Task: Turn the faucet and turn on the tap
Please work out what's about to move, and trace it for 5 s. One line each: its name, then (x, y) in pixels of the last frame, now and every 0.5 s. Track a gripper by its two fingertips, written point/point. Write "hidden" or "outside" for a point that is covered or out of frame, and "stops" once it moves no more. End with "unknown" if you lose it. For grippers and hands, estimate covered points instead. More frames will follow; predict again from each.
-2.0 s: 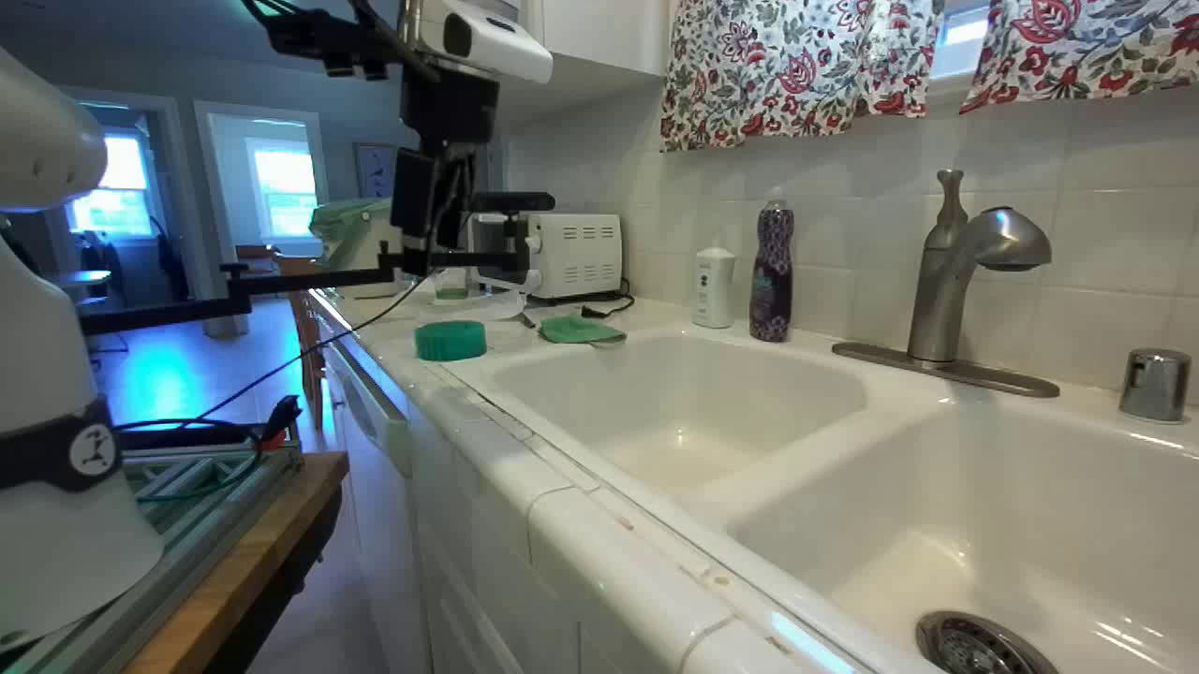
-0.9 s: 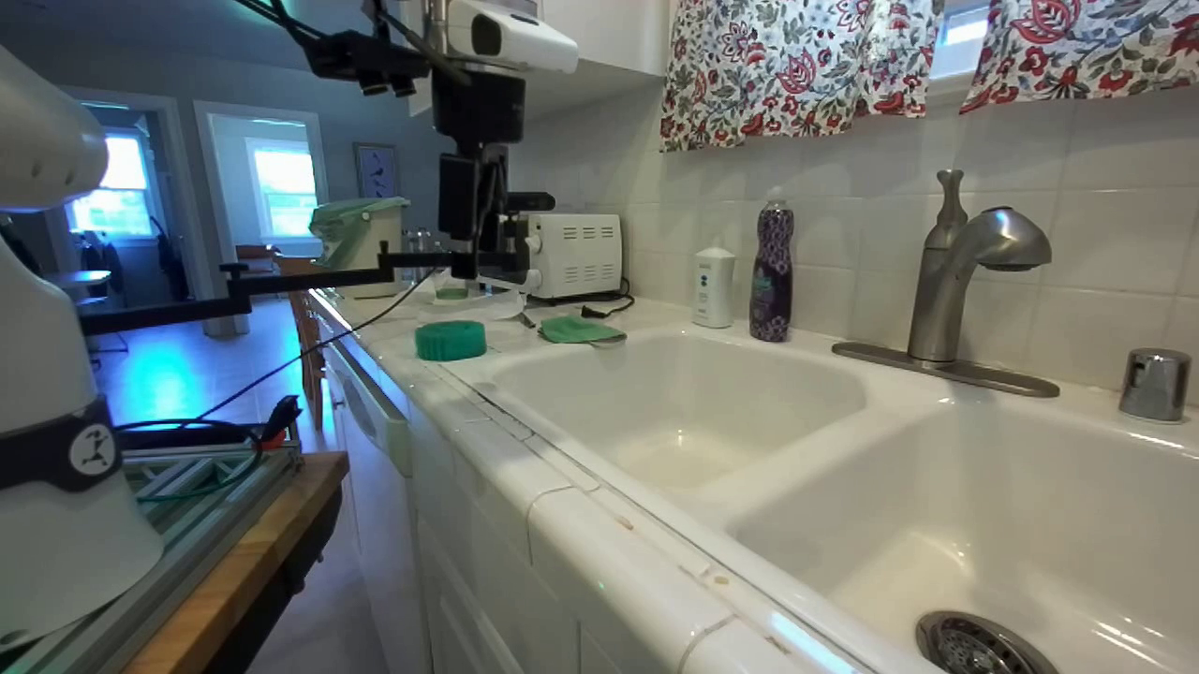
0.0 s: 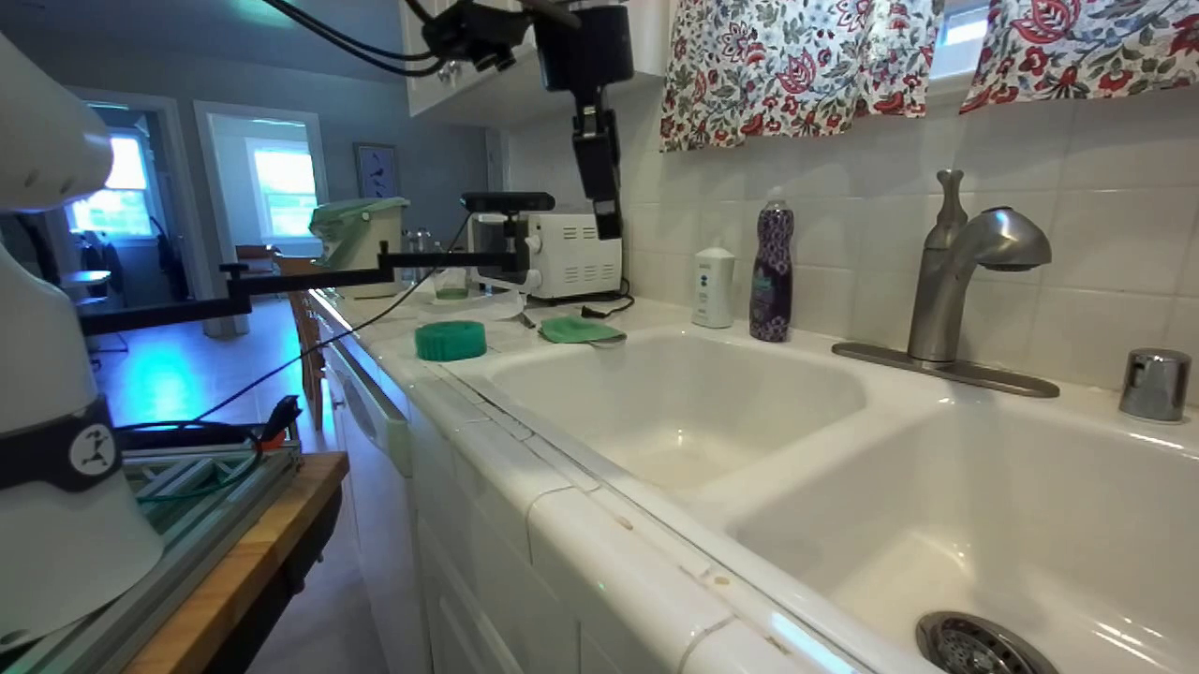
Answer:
gripper: (612, 238)/(613, 231) (718, 196)/(718, 196) (833, 151)/(833, 151) (947, 94)/(946, 94) (1026, 102)/(1026, 102) (1070, 116)/(1069, 116) (1081, 126)/(1080, 126) (1090, 163)/(1089, 163) (1071, 209)/(1070, 208) (1064, 238)/(1063, 238) (1032, 230)/(1031, 229)

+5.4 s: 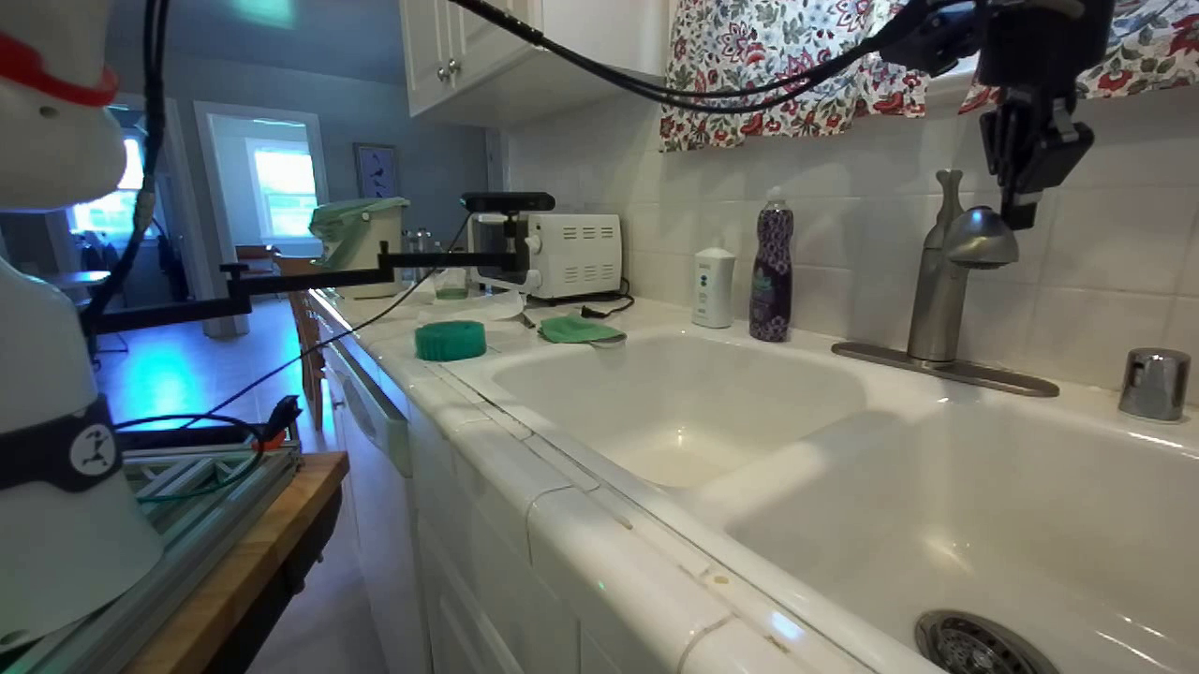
brushed metal faucet: (952, 271) (934, 270) (918, 270) (904, 269) (896, 268) stops
gripper: (1017, 230)/(1017, 230) (962, 234)/(962, 234) (911, 242)/(911, 241) (874, 243)/(874, 243) (849, 242)/(849, 242) (832, 242)/(832, 242) (858, 243)/(848, 234) (928, 187)/(896, 172) (938, 151)/(912, 125) (947, 181)/(932, 140) (949, 194)/(941, 159)

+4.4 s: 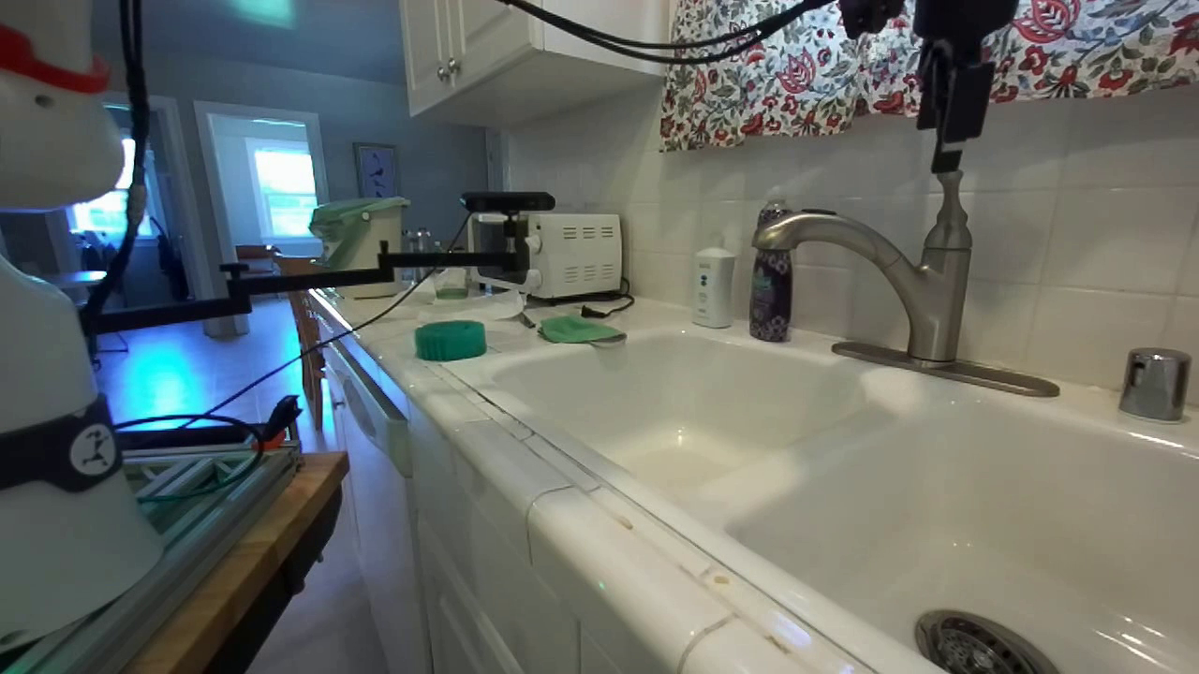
gripper: (944, 172)/(928, 133) (949, 197)/(939, 157) (949, 193)/(944, 171) (949, 184)/(946, 174) (946, 180)/(943, 169) (948, 156)/(945, 146) (944, 151)/(940, 141) (961, 140)/(947, 123) (971, 115)/(933, 97) (908, 112)/(870, 106) (885, 117)/(848, 112)

